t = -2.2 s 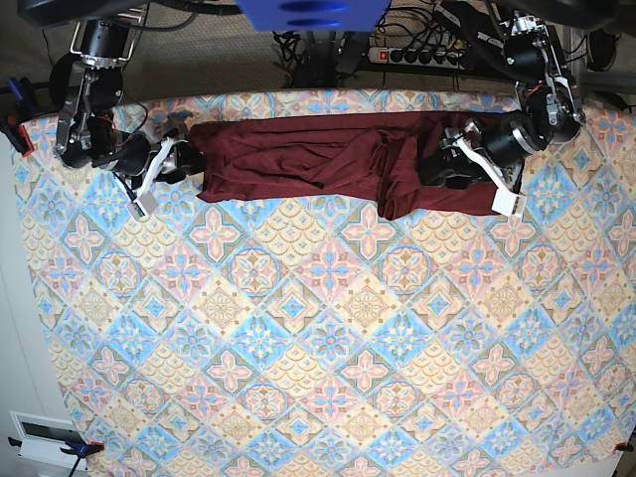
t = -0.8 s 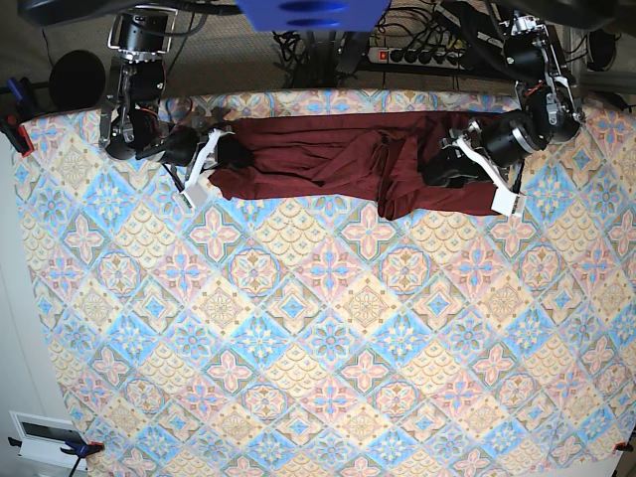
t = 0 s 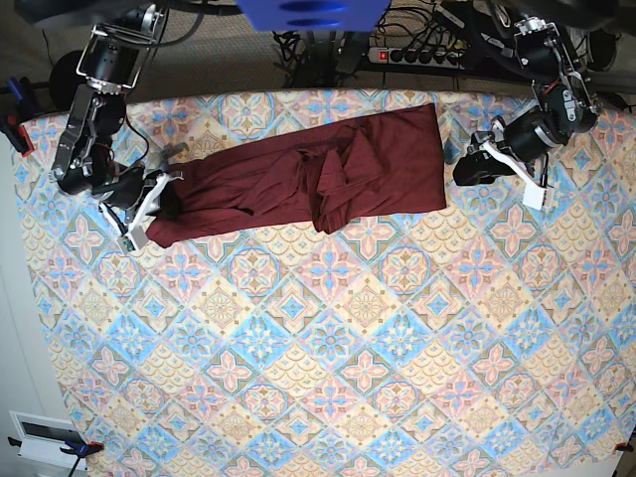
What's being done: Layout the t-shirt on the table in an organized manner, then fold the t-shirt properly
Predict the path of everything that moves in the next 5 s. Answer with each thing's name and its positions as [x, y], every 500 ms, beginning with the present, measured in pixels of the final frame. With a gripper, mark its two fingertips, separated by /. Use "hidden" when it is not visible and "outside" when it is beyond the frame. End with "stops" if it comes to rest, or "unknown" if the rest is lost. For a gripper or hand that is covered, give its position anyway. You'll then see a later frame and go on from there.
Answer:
maroon t-shirt: [316, 178] [318, 178] [318, 178] [323, 175] [356, 165] [364, 165] [373, 165] stops
robot's left gripper: [470, 182]/[455, 182] [377, 174]/[361, 169] [292, 155]/[278, 146] [419, 212]/[405, 210] [494, 200]/[479, 201] [491, 190]/[476, 191] [457, 169]/[443, 171] [432, 171]/[419, 171] [437, 171]/[424, 172] [470, 173]/[459, 177] [468, 176]/[455, 177]
robot's right gripper: [177, 204]/[175, 204] [193, 212]/[191, 213] [195, 212]/[193, 213] [220, 227]/[218, 229] [301, 175]/[299, 177] [355, 174]/[353, 177] [394, 183]/[392, 186] [408, 179]/[407, 182] [418, 176]/[413, 189] [372, 204]/[366, 215] [354, 186]/[349, 195]

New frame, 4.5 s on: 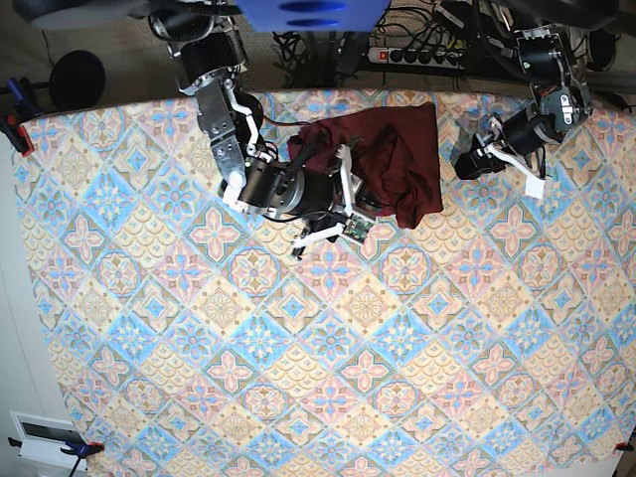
robot's left gripper: [470, 173]/[459, 177] [468, 176]/[455, 177] [470, 165]/[455, 164] [463, 143]/[447, 137] [424, 149]/[401, 135] [417, 147]/[415, 146] [421, 140]/[420, 140] [411, 135]/[402, 130] [420, 132]/[410, 126] [463, 134]/[438, 124] [417, 104]/[401, 93]
robot's right gripper: [372, 204]/[366, 215] [354, 186]/[349, 195] [392, 142]/[390, 151] [355, 184]/[351, 193] [346, 182]/[342, 191] [341, 185]/[337, 194] [341, 169]/[338, 178] [305, 140]/[302, 148] [318, 173]/[315, 182] [321, 194]/[317, 203] [324, 199]/[321, 208]

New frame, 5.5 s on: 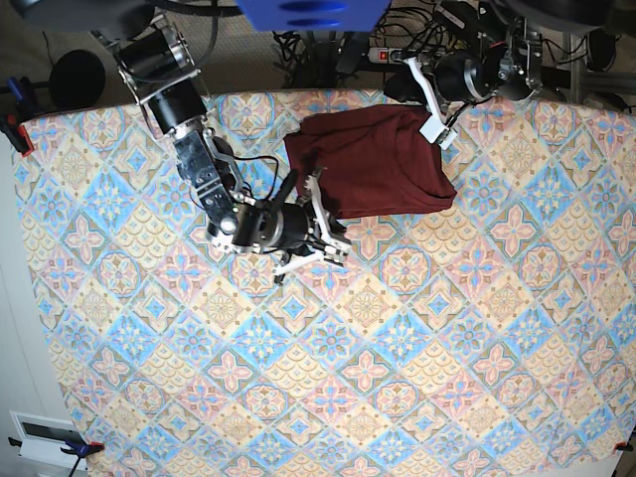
maroon t-shirt: [372, 163] [368, 169] [347, 182] [321, 192] [319, 193] [320, 192] [304, 197] [264, 212] [229, 225] [212, 234] [201, 238]
robot's left gripper: [388, 93]/[387, 93] [385, 120]/[385, 119] [393, 173]/[393, 173] [353, 212]/[352, 212] [445, 206]/[444, 206] [454, 195]/[453, 196] [454, 196]/[453, 196] [454, 197]/[453, 197] [453, 197]/[453, 197] [453, 196]/[452, 197] [448, 200]/[447, 200]
robot's right gripper: [331, 230]/[331, 231] [341, 206]/[341, 207] [295, 182]/[295, 183] [266, 183]/[265, 184] [328, 168]/[328, 168] [380, 183]/[380, 183] [373, 167]/[373, 167] [323, 180]/[323, 180] [256, 226]/[256, 226] [243, 249]/[243, 249] [265, 201]/[265, 201]

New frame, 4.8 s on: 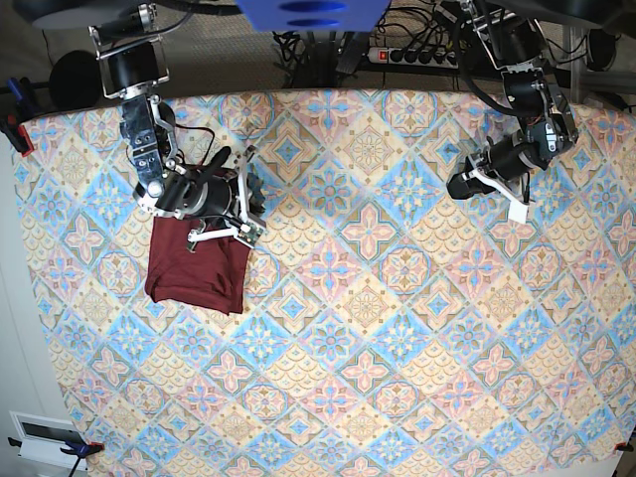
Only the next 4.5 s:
robot's left gripper: [452, 197]/[452, 197] [446, 201]/[445, 201] [446, 201]/[445, 201] [457, 200]/[457, 200] [510, 127]/[509, 127] [524, 47]/[523, 47] [459, 15]/[459, 15] [406, 21]/[405, 21] [383, 26]/[382, 26] [363, 37]/[362, 37]
robot's right gripper: [253, 208]/[253, 208] [255, 194]/[255, 194] [234, 197]/[234, 197] [246, 178]/[246, 178] [196, 108]/[196, 108] [164, 45]/[164, 45] [163, 5]/[163, 5] [179, 11]/[179, 11] [198, 28]/[198, 28] [211, 25]/[211, 25]

